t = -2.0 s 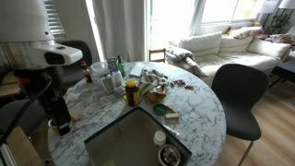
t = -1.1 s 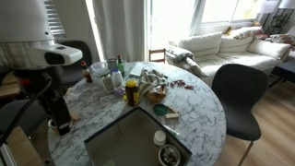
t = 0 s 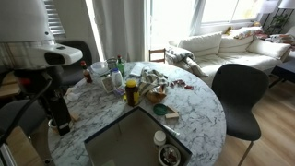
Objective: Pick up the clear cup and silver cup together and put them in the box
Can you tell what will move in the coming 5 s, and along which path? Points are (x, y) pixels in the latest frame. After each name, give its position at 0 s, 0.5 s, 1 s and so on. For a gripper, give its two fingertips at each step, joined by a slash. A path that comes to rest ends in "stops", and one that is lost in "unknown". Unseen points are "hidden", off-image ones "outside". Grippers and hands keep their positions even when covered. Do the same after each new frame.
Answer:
gripper: (66, 133)/(54, 119) (66, 133)/(54, 119) (66, 133)/(54, 119) (66, 133)/(54, 119) (76, 118)/(61, 109) (91, 82)/(83, 81) (92, 63)/(77, 63) (93, 58)/(78, 58) (93, 58)/(78, 58) (99, 58)/(87, 55) (104, 59)/(97, 53)

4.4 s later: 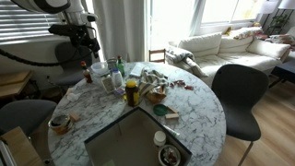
clear plastic cup: (100, 73) (100, 73) (100, 73) (100, 73) (100, 73) (100, 73) (101, 73) (102, 73) (104, 70) (103, 61) (100, 46)
silver cup: (113, 66) (113, 66) (113, 66) (113, 66) (113, 66) (113, 66) (113, 66) (113, 66) (114, 63) (113, 55) (110, 40)
gripper: (97, 57)/(84, 55) (103, 60)/(95, 54) (106, 59)/(100, 52) (105, 59)/(101, 52) (102, 60)/(104, 53) (103, 64)/(108, 58) (105, 66)/(110, 61) (109, 67)/(111, 65) (110, 64)/(110, 63) (109, 54)/(109, 54) (105, 38)/(106, 38)

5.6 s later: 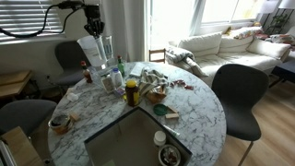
clear plastic cup: (92, 51) (88, 58) (92, 64) (102, 83) (108, 101) (111, 107) (113, 114) (116, 121) (120, 129) (121, 133) (121, 134)
silver cup: (106, 47) (104, 54) (108, 60) (122, 76) (130, 92) (132, 95) (133, 99) (135, 104) (138, 113) (139, 119) (139, 119)
gripper: (99, 43)/(100, 42) (96, 50)/(97, 50) (100, 53)/(101, 53) (113, 73)/(114, 72) (120, 92)/(121, 91) (121, 95)/(122, 94) (123, 101)/(124, 100) (124, 108)/(126, 107) (129, 118)/(130, 116) (130, 122)/(131, 121) (128, 124)/(137, 116)

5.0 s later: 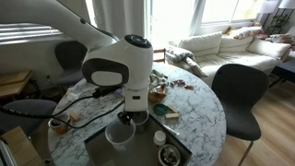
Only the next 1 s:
gripper: (128, 124)/(137, 116) (120, 115)/(135, 101) (105, 107)/(119, 92)

